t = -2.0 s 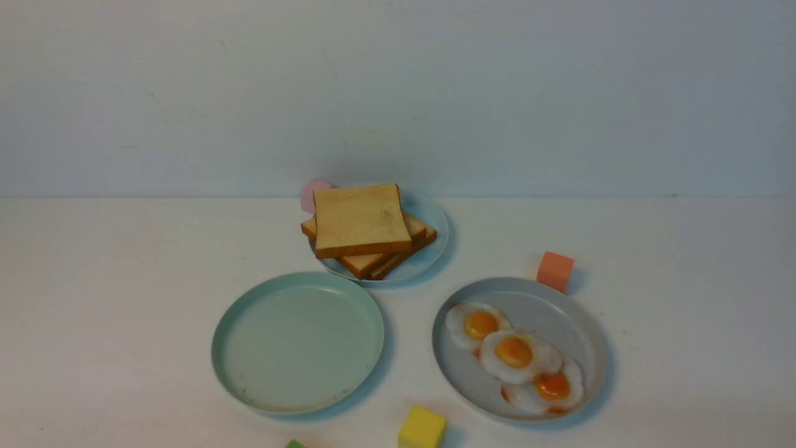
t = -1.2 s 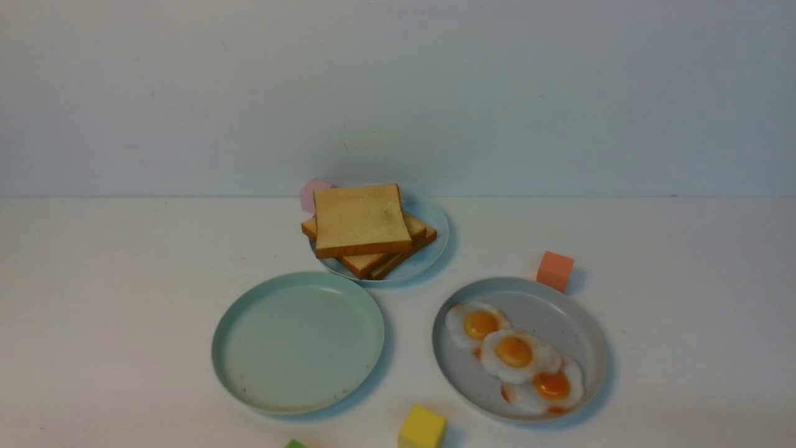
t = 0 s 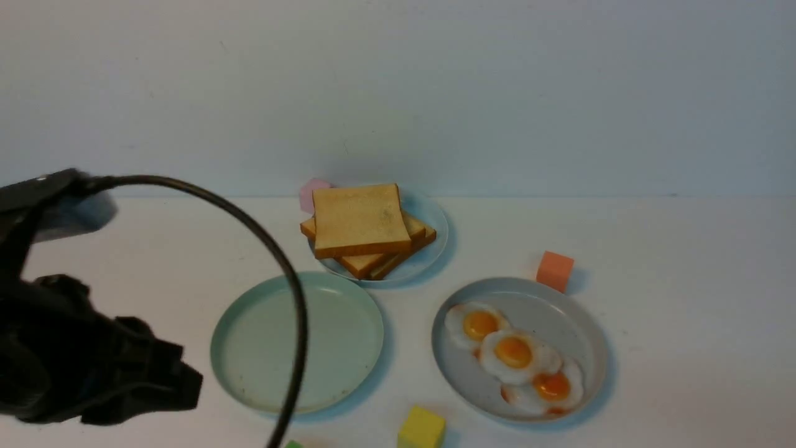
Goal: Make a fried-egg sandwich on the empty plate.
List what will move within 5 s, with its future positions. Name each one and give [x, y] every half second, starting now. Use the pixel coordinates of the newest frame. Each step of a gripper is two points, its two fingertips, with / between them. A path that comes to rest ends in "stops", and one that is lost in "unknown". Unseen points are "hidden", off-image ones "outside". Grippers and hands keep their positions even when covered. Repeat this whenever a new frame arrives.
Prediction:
toast slice: [362, 220] [362, 220] [362, 220] [362, 220] [362, 219] [337, 241] [282, 292] [289, 307] [296, 325] [297, 334] [299, 340]
robot's left gripper: [170, 390]/[191, 391] [294, 315]/[294, 315] [348, 226]/[349, 227] [359, 224]/[372, 252] [359, 230]/[366, 251] [361, 203]/[363, 209] [291, 260]/[296, 266] [316, 301]/[321, 307] [318, 327]/[322, 333] [311, 324]/[331, 349] [413, 319]/[422, 327]

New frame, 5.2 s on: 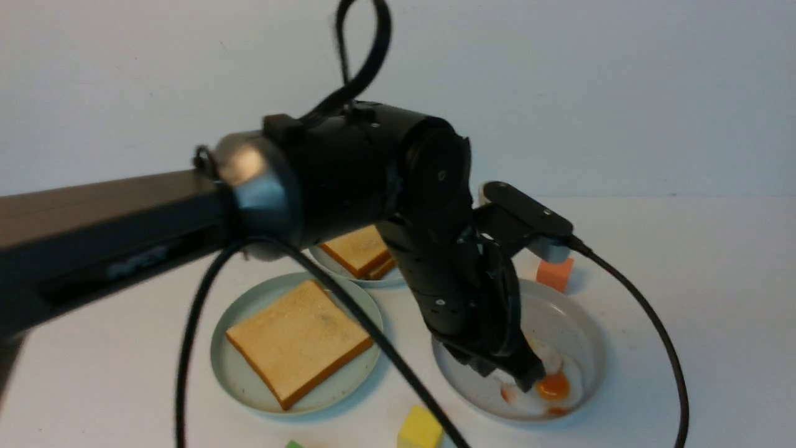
fried egg: [519, 356] [519, 356] [519, 356] [519, 356] [519, 356] [519, 356] [519, 356] [527, 356] [536, 348] [480, 321] [323, 290]
robot's left gripper: [487, 364]/[487, 364] [511, 350]/[512, 394] [500, 333]/[495, 386] [496, 344]/[495, 377] [390, 241]/[390, 241] [166, 380]/[166, 380] [57, 393]/[57, 393] [58, 398]/[58, 398] [57, 398]/[57, 398] [51, 401]/[51, 401] outside
robot's right gripper: outside outside outside outside [780, 326]/outside [521, 382]/[542, 359] [479, 378]/[517, 327] [490, 375]/[518, 338] [517, 343]/[525, 332] [514, 304]/[518, 297] [300, 272]/[304, 265]

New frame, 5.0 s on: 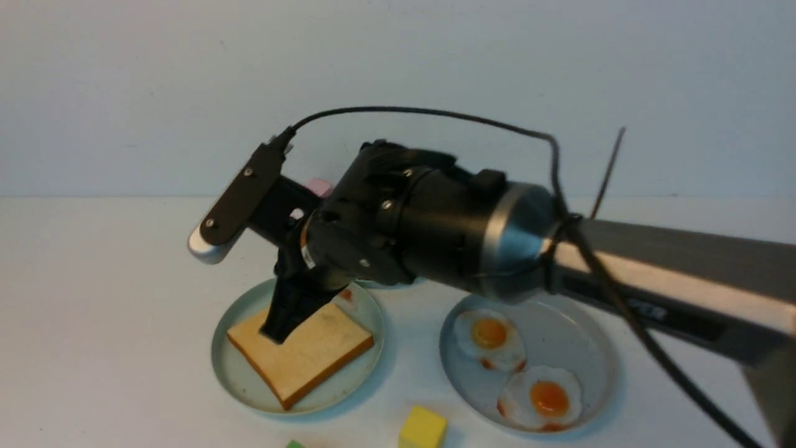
toast slice: hidden [362, 231] [362, 231] [362, 231] [362, 231] [362, 231] [362, 231] [362, 231] [362, 231] [362, 231] [355, 213]
fried egg: [323, 290] [307, 312] [301, 333] [298, 341] stops
robot's left gripper: outside outside outside outside [284, 358]/[284, 358] [375, 252]/[375, 252] [376, 228]/[388, 236] [359, 223]/[381, 243] [366, 233]/[388, 254] [370, 230]/[394, 257] [374, 237]/[388, 253]
robot's right gripper: [300, 272]/[304, 265] [286, 297]/[289, 290] [278, 321]/[301, 286] [283, 305]/[322, 259] [536, 222]/[536, 222] outside outside outside outside stops

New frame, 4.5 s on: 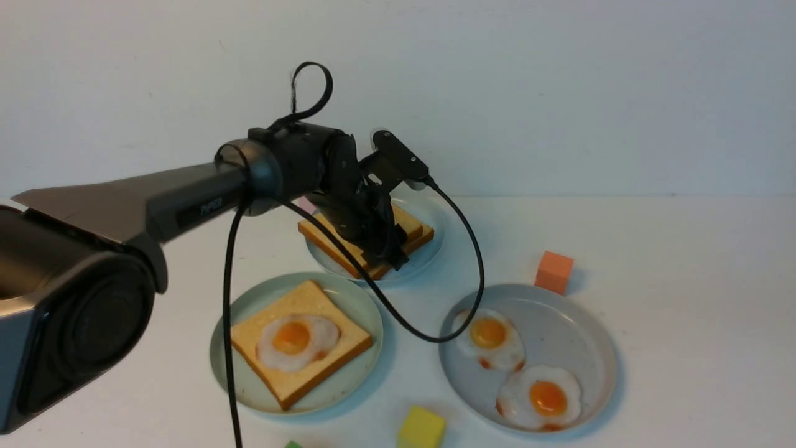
toast slice: [362, 231] [355, 213] [348, 195] [314, 244] [290, 328] [292, 329] [293, 333] stops
robot's left gripper: [370, 230]/[394, 257] [374, 237]/[388, 253] [379, 225]/[381, 228] [334, 234]/[337, 236] [319, 324]/[321, 327] [320, 343]/[322, 347] [317, 338]/[333, 366] [323, 295]/[344, 317] [174, 373]/[174, 373] [150, 446]/[150, 446] [150, 446]/[150, 446]

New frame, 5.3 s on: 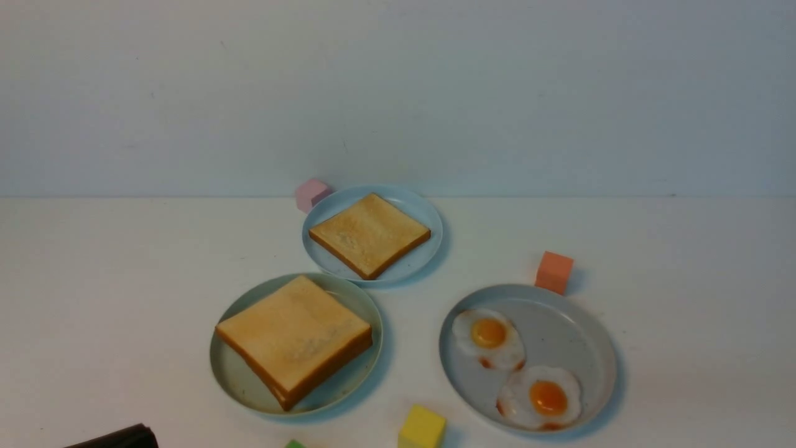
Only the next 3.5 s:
robot's left gripper: [150, 446]/[150, 446] [150, 446]/[150, 447] [149, 446]/[151, 447] [140, 431]/[142, 433] outside outside stops

